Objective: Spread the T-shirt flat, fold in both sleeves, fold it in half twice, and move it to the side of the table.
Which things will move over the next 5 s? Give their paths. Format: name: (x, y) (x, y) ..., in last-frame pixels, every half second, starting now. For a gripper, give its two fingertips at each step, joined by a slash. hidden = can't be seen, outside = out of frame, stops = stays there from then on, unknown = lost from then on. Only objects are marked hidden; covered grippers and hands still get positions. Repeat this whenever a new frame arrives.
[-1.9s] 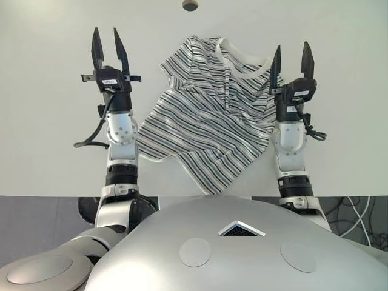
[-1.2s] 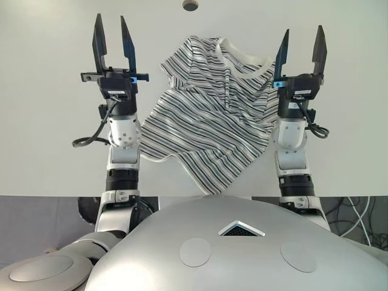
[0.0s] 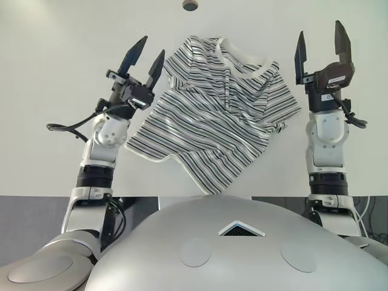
striped T-shirt: (213, 112) (212, 113) (204, 109) (201, 96) (204, 95) (203, 97) (215, 107) (225, 115) stops
left gripper: (147, 36)/(164, 49) (178, 118)/(179, 130) (170, 118)/(173, 132) (208, 118)/(213, 136) (153, 17)/(167, 36) (171, 66)/(173, 80) (157, 48)/(164, 66) (146, 38)/(157, 57) (147, 58)/(152, 69) (147, 78)/(147, 81) (158, 76)/(157, 79)
right gripper: (302, 31)/(337, 20) (259, 89)/(276, 65) (255, 68)/(266, 44) (244, 49)/(253, 24) (247, 107)/(266, 79) (247, 175)/(245, 152) (272, 160)/(276, 131) (295, 142)/(305, 110) (307, 112)/(324, 83) (318, 82)/(344, 57) (310, 83)/(335, 57)

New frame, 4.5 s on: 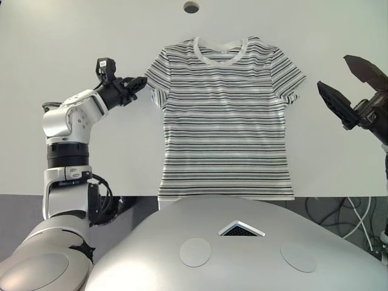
left gripper: (147, 78)/(147, 81) (158, 76)/(157, 79) (168, 73)/(167, 76) (182, 70)/(181, 73) (201, 71)/(200, 74) (212, 75)/(222, 86) (145, 13)/(173, 41) (139, 57)/(159, 83) (152, 72)/(170, 95) (153, 70)/(172, 94) (153, 68)/(173, 93)
right gripper: (318, 82)/(344, 57) (310, 83)/(335, 57) (301, 84)/(326, 58) (291, 86)/(316, 60) (279, 93)/(301, 68) (277, 93)/(299, 70) (319, 67)/(346, 58) (311, 73)/(330, 72) (296, 76)/(315, 75) (297, 76)/(309, 74) (297, 75)/(303, 74)

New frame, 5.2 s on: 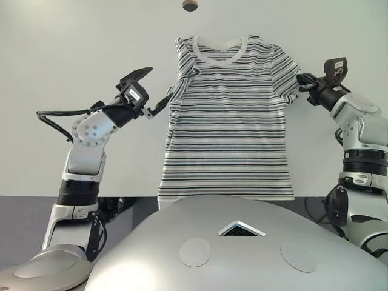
left gripper: (153, 68)/(173, 93) (154, 68)/(174, 92) (155, 68)/(176, 92) (156, 69)/(177, 92) (163, 79)/(180, 102) (173, 92)/(188, 113) (183, 104)/(197, 124) (174, 110)/(185, 133) (153, 140)/(154, 162) (161, 184)/(150, 196) (176, 175)/(162, 188)
right gripper: (296, 75)/(301, 74) (272, 77)/(278, 73) (247, 79)/(255, 72) (222, 81)/(232, 72) (280, 40)/(292, 34) (280, 43)/(292, 37) (280, 46)/(292, 40) (284, 85)/(296, 76) (294, 151)/(302, 138) (294, 166)/(299, 152) (288, 162)/(293, 149)

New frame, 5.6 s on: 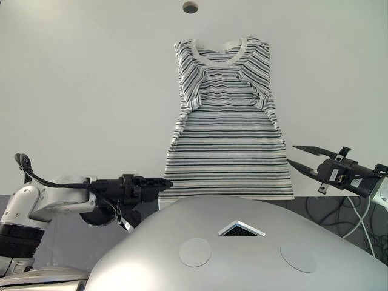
striped T-shirt: (225, 121) (225, 121) (225, 121) (225, 121) (225, 121) (225, 120) (224, 121) (221, 123) (216, 125) (213, 106) (211, 91)
left gripper: (173, 184)/(162, 191) (169, 188)/(164, 191) (167, 188)/(164, 190) (169, 186)/(165, 189) (170, 185)/(166, 188) (169, 183)/(166, 186) (167, 180)/(163, 182) (159, 175)/(156, 177) (149, 152)/(146, 156) (148, 96)/(147, 101) (148, 52)/(150, 59)
right gripper: (287, 159)/(292, 145) (297, 168)/(303, 150) (305, 190)/(308, 165) (291, 201)/(289, 177) (284, 197)/(281, 183) (285, 191)/(282, 187) (289, 180)/(286, 175) (300, 168)/(296, 162) (310, 147)/(307, 141) (287, 95)/(285, 89) (266, 52)/(267, 45)

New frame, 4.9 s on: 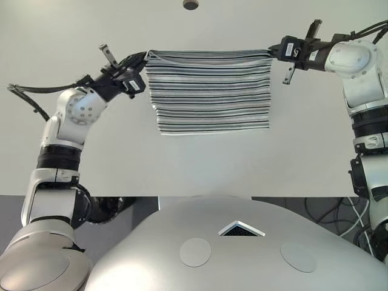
striped T-shirt: (210, 91) (213, 92) (213, 92) (239, 91) (236, 100) (212, 117) (203, 127) stops
left gripper: (148, 52)/(149, 57) (150, 52)/(158, 66) (92, 0)/(135, 0) (120, 0)/(156, 8) (145, 2)/(171, 23) (152, 58)/(165, 79) (153, 122)/(155, 137) (163, 145)/(157, 158) (169, 162)/(160, 172) (169, 167)/(163, 174) (169, 170)/(165, 175)
right gripper: (269, 53)/(268, 48) (254, 49)/(262, 32) (230, 48)/(239, 29) (265, 75)/(267, 60) (263, 104)/(262, 90) (250, 131)/(250, 116) (254, 143)/(258, 127) (261, 147)/(266, 129) (263, 158)/(266, 138) (255, 178)/(253, 156) (249, 189)/(243, 167)

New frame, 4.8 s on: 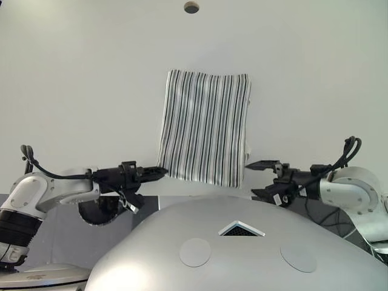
striped T-shirt: (204, 128) (204, 128) (204, 128) (204, 128) (211, 131) (215, 128) (214, 119) (214, 109) (214, 102) stops
left gripper: (169, 170)/(165, 175) (169, 170)/(165, 174) (169, 170)/(165, 174) (169, 170)/(166, 174) (177, 163)/(175, 168) (182, 149)/(179, 156) (177, 124)/(178, 133) (170, 97)/(176, 111) (155, 61)/(170, 78) (121, 5)/(148, 20) (128, 5)/(155, 21)
right gripper: (251, 190)/(245, 167) (247, 186)/(240, 166) (243, 181)/(235, 166) (239, 177)/(230, 165) (255, 175)/(245, 165) (266, 161)/(256, 152) (264, 130)/(258, 119) (254, 97)/(257, 85) (244, 68)/(255, 54) (228, 61)/(238, 46) (208, 99)/(212, 84)

